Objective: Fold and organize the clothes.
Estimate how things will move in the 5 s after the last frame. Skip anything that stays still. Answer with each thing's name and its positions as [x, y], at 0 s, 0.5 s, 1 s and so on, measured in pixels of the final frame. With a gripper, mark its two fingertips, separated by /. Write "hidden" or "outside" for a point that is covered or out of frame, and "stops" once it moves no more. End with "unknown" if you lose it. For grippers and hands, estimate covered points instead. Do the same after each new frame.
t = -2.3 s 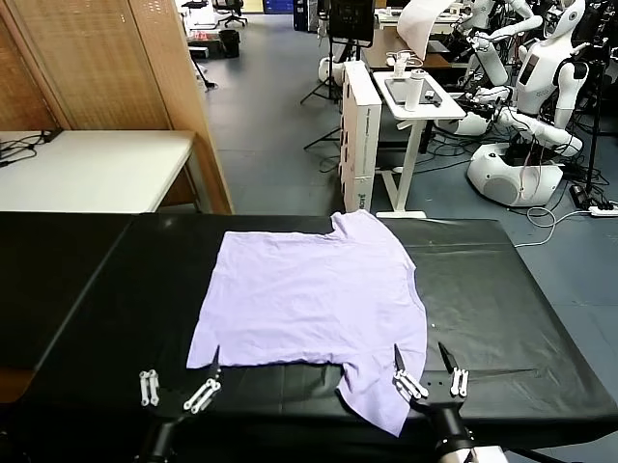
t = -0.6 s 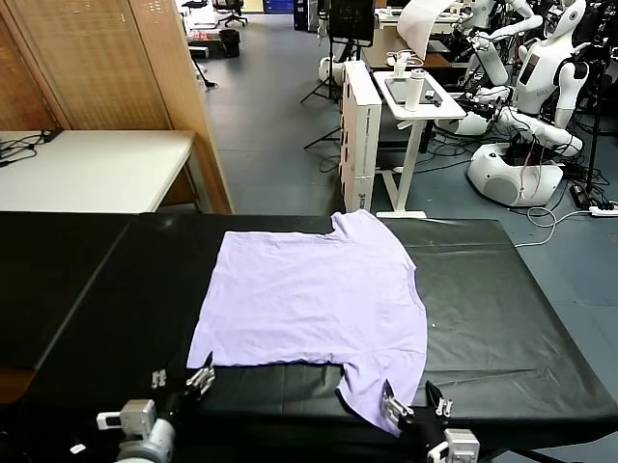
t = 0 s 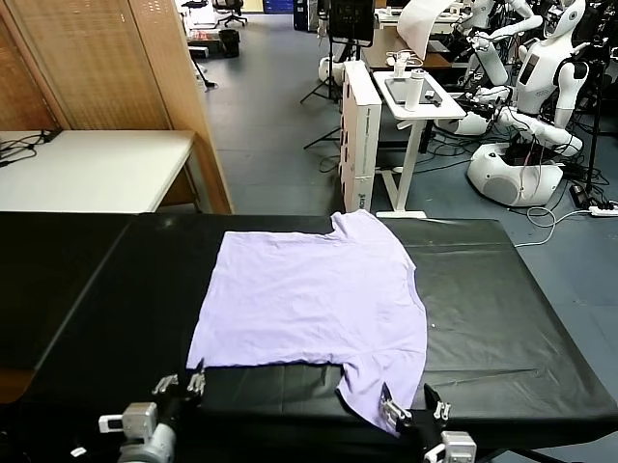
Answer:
robot's left gripper: [195, 362]/[208, 361] [204, 367]/[209, 367] [203, 377]/[208, 377] [184, 390]/[188, 391] [189, 347]/[193, 347] [203, 322]/[207, 322] [200, 314]/[204, 313] [201, 312]/[205, 311] [199, 313]/[205, 312] [172, 308]/[211, 304] [169, 335]/[209, 334]
robot's right gripper: [416, 390]/[379, 388] [396, 393]/[392, 392] [400, 410]/[396, 410] [404, 374]/[400, 374] [409, 325]/[406, 324] [405, 302]/[402, 300] [393, 292]/[390, 291] [390, 294]/[387, 293] [411, 297]/[378, 285] [435, 306]/[397, 302] [436, 336]/[396, 337]

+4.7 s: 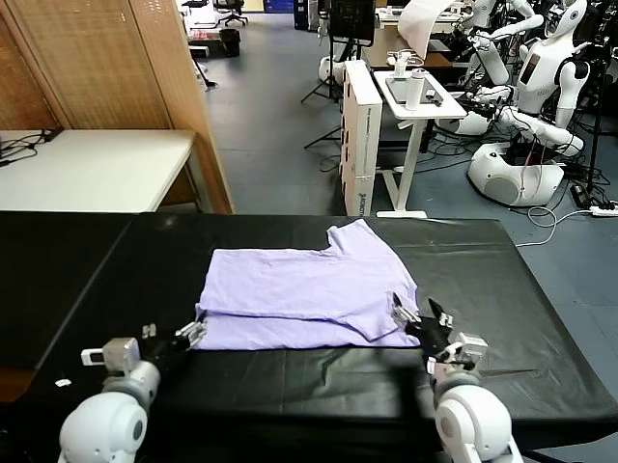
lavender T-shirt: [311, 296] [311, 296] [311, 296] [311, 296] [311, 301] [310, 316] [308, 331] [306, 340] stops
robot's left gripper: [174, 317]/[212, 316] [169, 337]/[209, 334] [172, 343]/[212, 340] [186, 341]/[204, 340] [195, 349]/[198, 349] [183, 363]/[187, 364] [176, 394]/[180, 395] [158, 389]/[180, 392] [133, 360]/[182, 360] [152, 307]/[194, 301] [163, 276]/[202, 277]
robot's right gripper: [440, 321]/[400, 320] [434, 337]/[394, 338] [428, 333]/[392, 334] [416, 339]/[399, 339] [415, 355]/[410, 355] [419, 371]/[414, 372] [418, 382]/[412, 382] [447, 384]/[402, 383] [450, 323]/[410, 315] [432, 267]/[395, 270] [395, 249]/[362, 256]

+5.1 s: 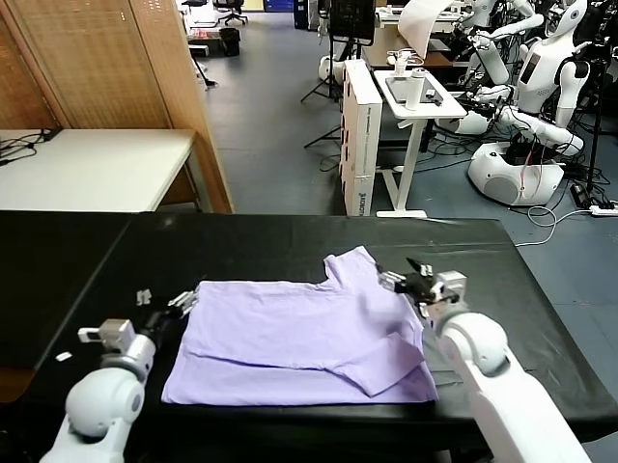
lavender T-shirt: [305, 341] [305, 341] [305, 341] [305, 341] [305, 341] [305, 341] [305, 341] [304, 342] [303, 350] [303, 356] [302, 360]
robot's left gripper: [167, 276]/[204, 277] [181, 281]/[215, 281] [182, 283]/[216, 284] [191, 287]/[224, 288] [201, 286]/[220, 287] [202, 283]/[214, 284] [208, 283]/[211, 284] [195, 294]/[199, 294] [200, 322]/[203, 323] [192, 333]/[196, 333] [191, 333]/[195, 334]
robot's right gripper: [393, 250]/[361, 257] [386, 255]/[355, 261] [383, 256]/[353, 261] [374, 260]/[354, 264] [363, 261]/[360, 261] [361, 260]/[358, 261] [364, 256]/[361, 257] [367, 270]/[364, 271] [375, 294]/[372, 295] [383, 304]/[380, 304] [383, 319]/[380, 319]

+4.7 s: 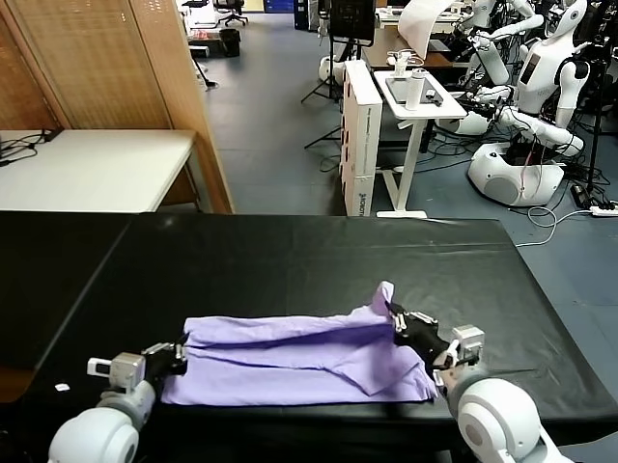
lavender T-shirt: [302, 358] [301, 361] [301, 361] [301, 361] [301, 362] [301, 362] [301, 362] [301, 362] [302, 362] [277, 359] [257, 357]
robot's left gripper: [191, 333]/[195, 334] [191, 337]/[195, 338] [192, 342]/[195, 343] [194, 348]/[198, 349] [191, 349]/[195, 350] [165, 347]/[192, 350] [170, 357]/[210, 353] [183, 358]/[218, 353] [198, 353]/[202, 353] [158, 343]/[162, 343] [146, 341]/[162, 340]
robot's right gripper: [383, 311]/[379, 312] [386, 322]/[383, 322] [386, 323]/[383, 323] [388, 330]/[384, 331] [396, 329]/[382, 331] [407, 312]/[369, 318] [414, 308]/[373, 314] [415, 310]/[374, 316] stops

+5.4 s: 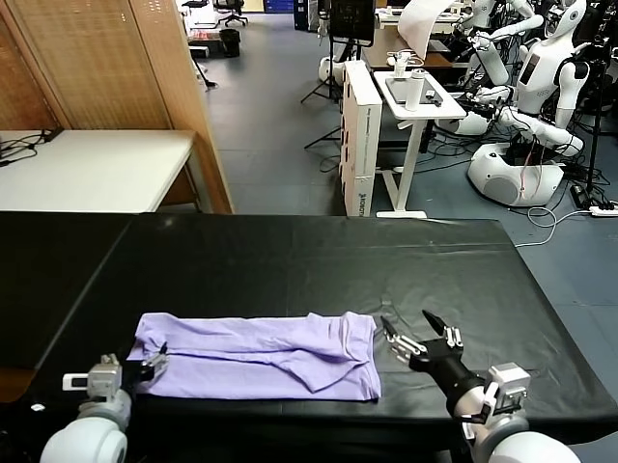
lavender T-shirt: [257, 357] [257, 357] [252, 358] [223, 351] [239, 350] [265, 349] [276, 350] stops
robot's left gripper: [128, 345]/[171, 343] [141, 356]/[182, 352] [162, 353]/[167, 352] [127, 320]/[132, 320] [187, 312]/[192, 312] [256, 321]/[260, 322] [296, 325]/[300, 326] [304, 333]/[308, 335] [291, 320]/[326, 336] [256, 342]/[293, 353] [258, 357]/[295, 364]
robot's right gripper: [417, 314]/[374, 320] [417, 316]/[375, 321] [417, 315]/[374, 321] [417, 315]/[374, 321] [418, 315]/[376, 320] [430, 319]/[387, 321] [435, 328]/[392, 329] [433, 330]/[389, 331] [428, 331]/[385, 332] stops

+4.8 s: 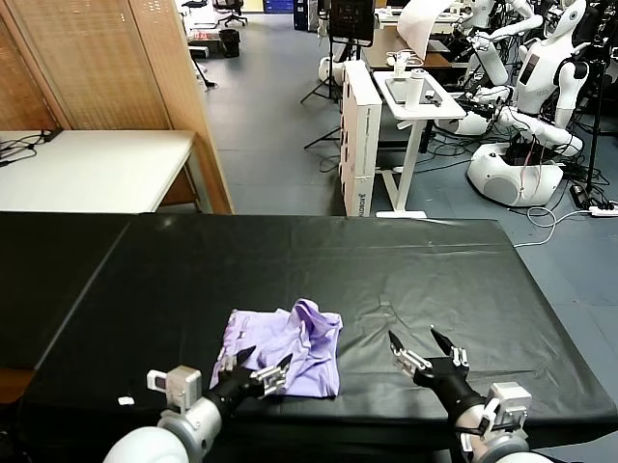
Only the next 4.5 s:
lavender T-shirt: [277, 352] [277, 352] [278, 352] [280, 352] [282, 354] [282, 354] [282, 354] [282, 354] [263, 342] [243, 329]
robot's left gripper: [258, 354]/[295, 362] [260, 359]/[297, 366] [301, 362]/[307, 364] [333, 363]/[353, 377] [280, 330]/[317, 346] [225, 324]/[262, 334] [214, 343]/[248, 343] [226, 350]/[258, 348] [254, 349]/[264, 349] [198, 304]/[204, 305]

